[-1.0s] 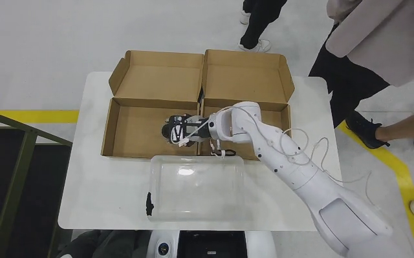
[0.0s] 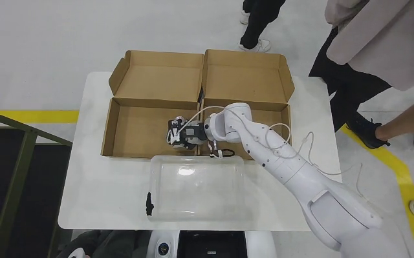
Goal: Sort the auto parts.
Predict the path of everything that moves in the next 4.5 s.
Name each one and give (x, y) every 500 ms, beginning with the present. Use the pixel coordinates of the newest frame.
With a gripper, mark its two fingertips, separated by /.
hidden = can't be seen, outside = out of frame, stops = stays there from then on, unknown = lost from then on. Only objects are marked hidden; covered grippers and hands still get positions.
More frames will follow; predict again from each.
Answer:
robot's right gripper: (174, 146)/(174, 130) (176, 147)/(175, 131) (176, 148)/(175, 128) (170, 146)/(168, 118) (164, 143)/(164, 110) (186, 158)/(189, 119) (213, 167)/(228, 120) (241, 161)/(269, 124) (264, 156)/(303, 127) (276, 156)/(318, 131)

